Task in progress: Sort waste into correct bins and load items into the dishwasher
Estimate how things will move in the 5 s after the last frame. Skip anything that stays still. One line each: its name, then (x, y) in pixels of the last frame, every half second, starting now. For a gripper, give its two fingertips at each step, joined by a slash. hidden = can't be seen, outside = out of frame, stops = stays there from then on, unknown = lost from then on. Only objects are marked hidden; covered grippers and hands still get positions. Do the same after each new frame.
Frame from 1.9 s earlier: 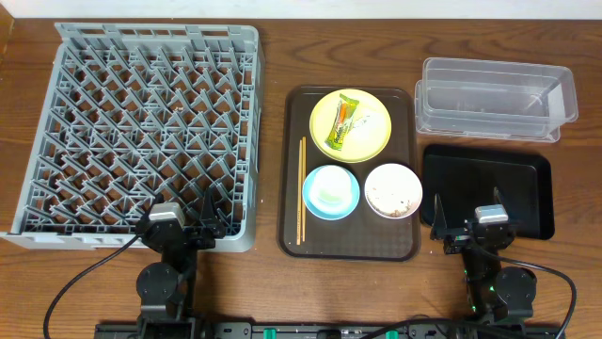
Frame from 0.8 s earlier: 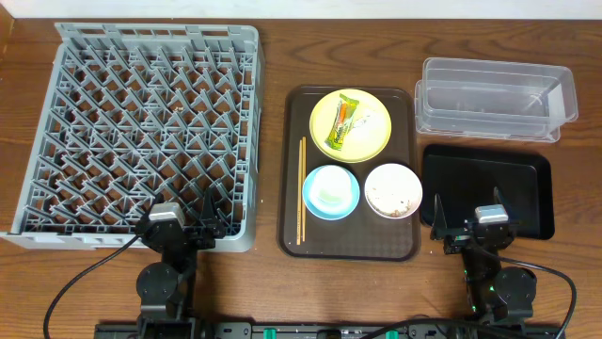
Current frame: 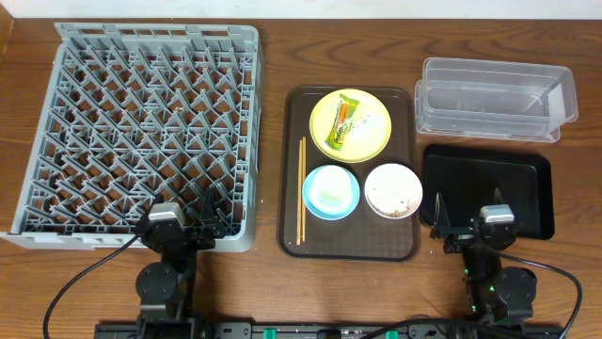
green and orange snack wrapper: (342, 121) (342, 121) (342, 121) (342, 121) (342, 121) (342, 122) (340, 123) hidden hidden (474, 94) (470, 101)
crumpled white tissue: (364, 121) (364, 121) (364, 121) (364, 121) (364, 121) (364, 121) hidden hidden hidden (488, 107) (496, 113)
robot's left gripper: (161, 196)/(206, 190) (161, 202)/(205, 193) (161, 207)/(207, 197) (169, 207)/(218, 198) stops
robot's right gripper: (440, 195)/(493, 192) (450, 180)/(504, 179) (436, 154)/(487, 152) (429, 124)/(478, 119) (373, 92)/(417, 82) (336, 102)/(372, 100) (331, 126)/(359, 125) (350, 119)/(350, 119) (442, 85)/(442, 85) (484, 64)/(503, 82) (458, 104)/(488, 117)

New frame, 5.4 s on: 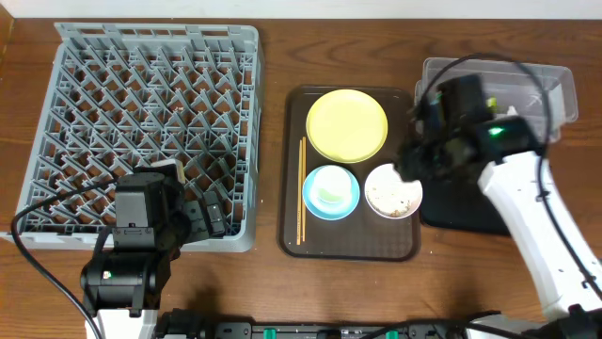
pinkish white bowl: (393, 190) (393, 190) (393, 190) (393, 190) (393, 190) hidden (460, 170) (460, 174) (473, 177) (487, 181) (494, 181)
rice food scraps: (394, 194) hidden hidden hidden hidden hidden (462, 182) (467, 190) (477, 201) (481, 203) (482, 202)
robot's right gripper: (395, 169)/(424, 168) (367, 213)/(386, 206) (368, 217)/(375, 214) (370, 216)/(374, 214) (371, 212)/(371, 212) (380, 178)/(380, 178) (430, 157)/(430, 157) (453, 164)/(453, 164) (481, 163)/(481, 163) (507, 173)/(507, 173) (515, 168)/(515, 168)

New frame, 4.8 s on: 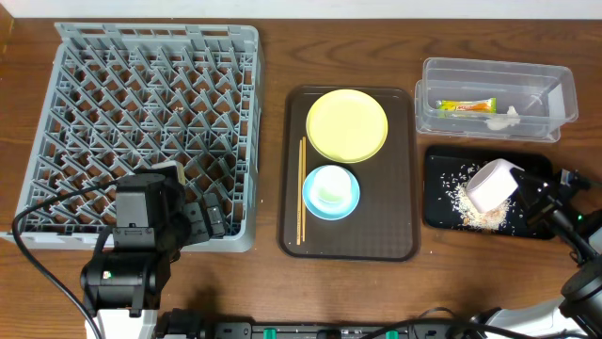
pinkish white bowl: (493, 186) (495, 175) (485, 158) (430, 145) (393, 125) (373, 112) (353, 100) (340, 92) hidden hidden (352, 117)
robot's right gripper: (513, 171)/(513, 171) (514, 160)/(514, 160) (508, 141)/(508, 141) (434, 135)/(434, 135) (380, 118)/(380, 118) (359, 87)/(359, 87) (349, 99)/(349, 99) (327, 136)/(327, 136) (328, 136)/(340, 128) (344, 159)/(356, 153) (347, 180)/(347, 180)

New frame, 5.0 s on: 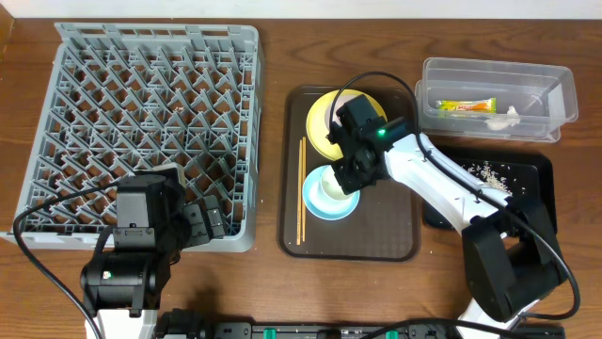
white cup: (338, 183) (323, 163) (308, 145) (306, 146) (310, 143) (313, 138) (316, 134) (320, 132) (322, 135) (326, 137) (329, 137)
robot's left gripper: (169, 215)/(218, 206) (196, 186)/(240, 181) (263, 138)/(293, 144) (311, 135)/(333, 156) (313, 138)/(331, 155) (314, 136)/(331, 153) (313, 136)/(330, 152) (302, 124)/(319, 140) (307, 126)/(318, 140) (318, 133)/(329, 150) (319, 134)/(329, 150)
robot's right gripper: (347, 180)/(347, 180) (349, 140)/(349, 140) (316, 138)/(316, 138) (312, 141)/(312, 141) (312, 142)/(312, 142) (319, 131)/(319, 131) (320, 132)/(320, 132) (323, 129)/(323, 129) stops

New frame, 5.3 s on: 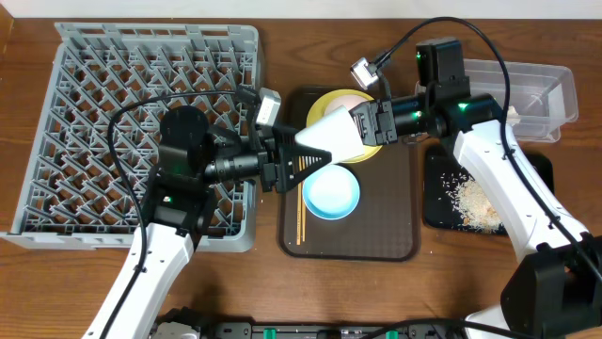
white cup: (330, 137) (290, 135) (242, 150) (194, 165) (167, 180) (172, 186) hidden hidden (172, 186) stops
robot's left gripper: (320, 135)/(330, 153) (279, 126)/(291, 137) (211, 127)/(230, 122) (150, 179)/(177, 162) (149, 200)/(177, 183) (151, 205)/(185, 184) (172, 165)/(215, 152) (298, 165)/(339, 179) (330, 198)/(359, 213) (343, 213)/(353, 219) (346, 212)/(348, 213)
robot's right gripper: (326, 131)/(325, 131) (361, 109)/(361, 111) (385, 133)/(394, 136) (428, 147)/(443, 148) (432, 151)/(448, 152) (431, 153)/(449, 153) (430, 155)/(461, 158) (465, 153)/(502, 164) stops

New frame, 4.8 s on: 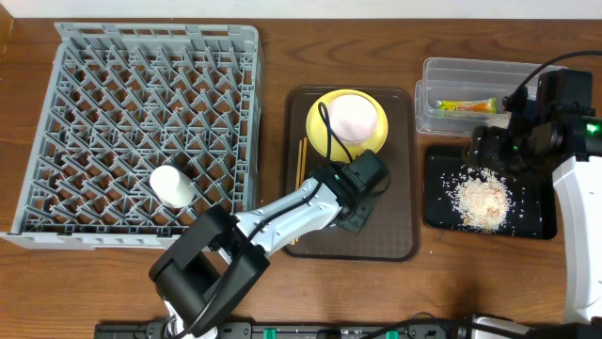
white cup: (172, 186) (172, 186) (172, 186) (172, 186) (172, 186) (172, 186) (172, 186) (168, 189) (159, 196) stops
light blue bowl: hidden hidden hidden (229, 127) (211, 125) (190, 125) (174, 131) (168, 141) (156, 151) stops
grey dishwasher rack: (144, 137) (144, 137) (144, 137) (144, 137) (144, 137) (144, 137) (144, 137) (141, 139) (134, 144) stops
robot's left gripper: (347, 214)/(349, 215) (349, 202)/(351, 203) (281, 136)/(282, 136) (235, 114)/(236, 113) (207, 113)/(207, 112) (179, 115)/(179, 112) (174, 121)/(174, 114) (163, 150)/(174, 126) (125, 152)/(141, 125) (183, 143)/(214, 126) (282, 112)/(323, 129)

